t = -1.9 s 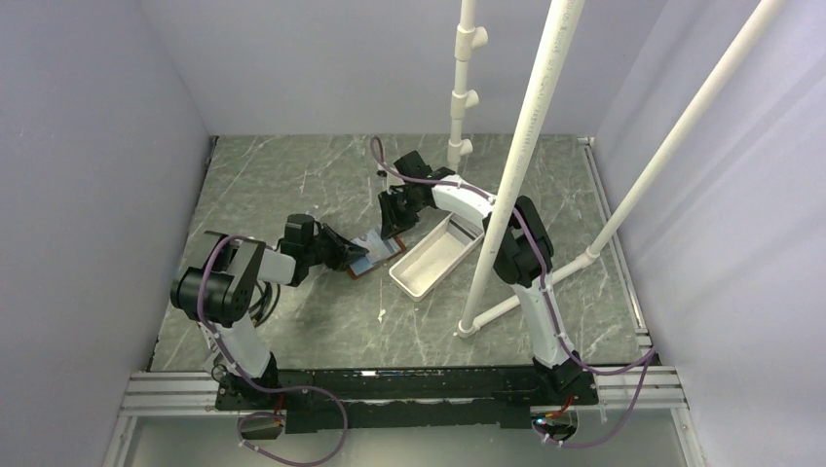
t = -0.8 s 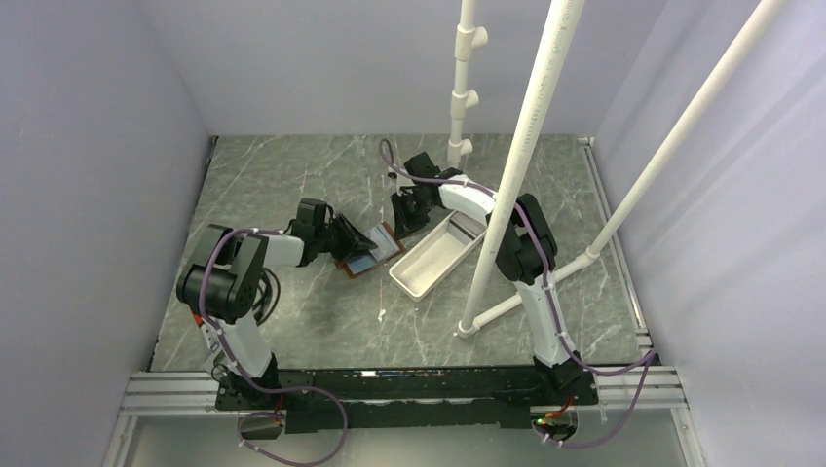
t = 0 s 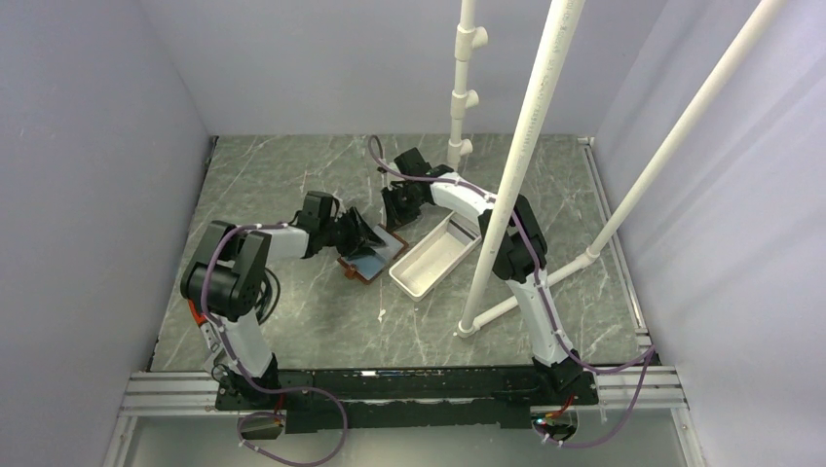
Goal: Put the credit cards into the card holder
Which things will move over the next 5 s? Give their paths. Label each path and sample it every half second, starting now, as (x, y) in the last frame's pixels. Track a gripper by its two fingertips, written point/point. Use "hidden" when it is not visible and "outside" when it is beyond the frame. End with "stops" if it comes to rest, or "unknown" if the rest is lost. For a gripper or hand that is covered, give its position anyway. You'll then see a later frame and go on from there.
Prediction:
grey credit card with black stripe: (461, 231) (461, 231) (461, 231) hidden hidden hidden hidden (460, 228) (424, 191) (381, 220) (371, 235)
robot's left gripper: (374, 250)/(383, 242) (355, 247)/(366, 236) (345, 243)/(362, 233) (340, 248)/(357, 240) (336, 245)/(353, 237) (336, 246)/(353, 238) (336, 246)/(353, 237) (338, 249)/(355, 240) (335, 264)/(353, 252) (335, 279)/(350, 269) (339, 277)/(347, 271)
robot's right gripper: (387, 231)/(389, 230) (391, 230)/(399, 228) (440, 216)/(469, 204) (455, 238)/(477, 219) (465, 232)/(473, 223) (466, 230)/(472, 224) (470, 223)/(470, 222) (467, 223)/(468, 223) (432, 192)/(432, 192) (380, 220)/(380, 220) (377, 237)/(377, 237)

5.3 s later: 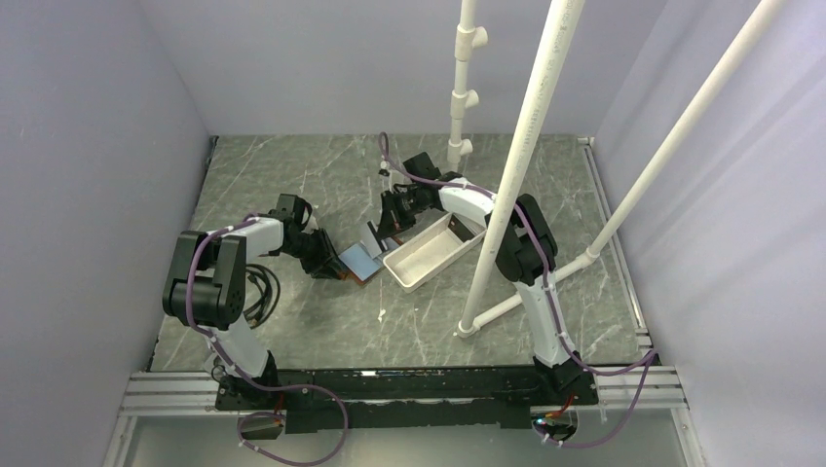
grey credit card with black stripe: (372, 239) (374, 241) (376, 244) (374, 246) (371, 249) (368, 253) (364, 255) stops
robot's right gripper: (376, 239)/(376, 239) (380, 241)/(380, 241) (382, 245)/(382, 245) (380, 245)/(380, 245) (379, 251)/(379, 251) (377, 252)/(377, 252) (374, 252)/(374, 252) (368, 254)/(373, 253) (359, 255)/(366, 254) (362, 244)/(375, 242) (387, 216)/(405, 214)

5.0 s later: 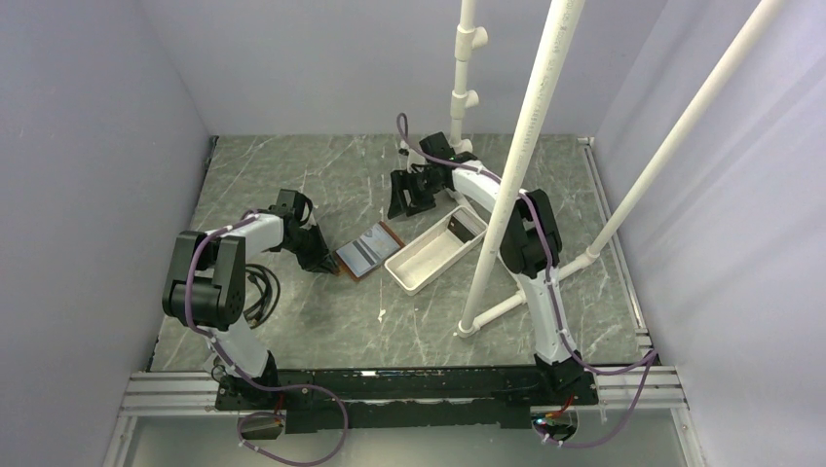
robot's left gripper: (336, 270)/(337, 270) (337, 270)/(337, 270) (337, 269)/(338, 269) (337, 270)/(339, 269) (339, 270)/(340, 270) (348, 265)/(348, 264) (344, 263)/(349, 259) (335, 264)/(350, 252) (351, 251)/(362, 242) stops
robot's right gripper: (388, 217)/(405, 215) (369, 236)/(382, 236) (356, 235)/(366, 237) (346, 245)/(354, 246) (378, 217)/(390, 218) (367, 239)/(372, 239) (360, 251)/(365, 251) stops

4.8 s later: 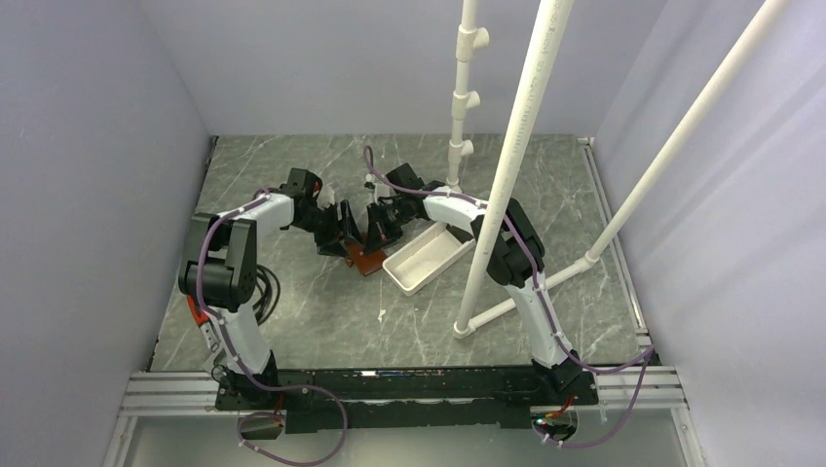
robot's left gripper: (349, 254)/(366, 245) (363, 252)/(367, 248) (360, 231)/(360, 231) (357, 242)/(357, 242) stops

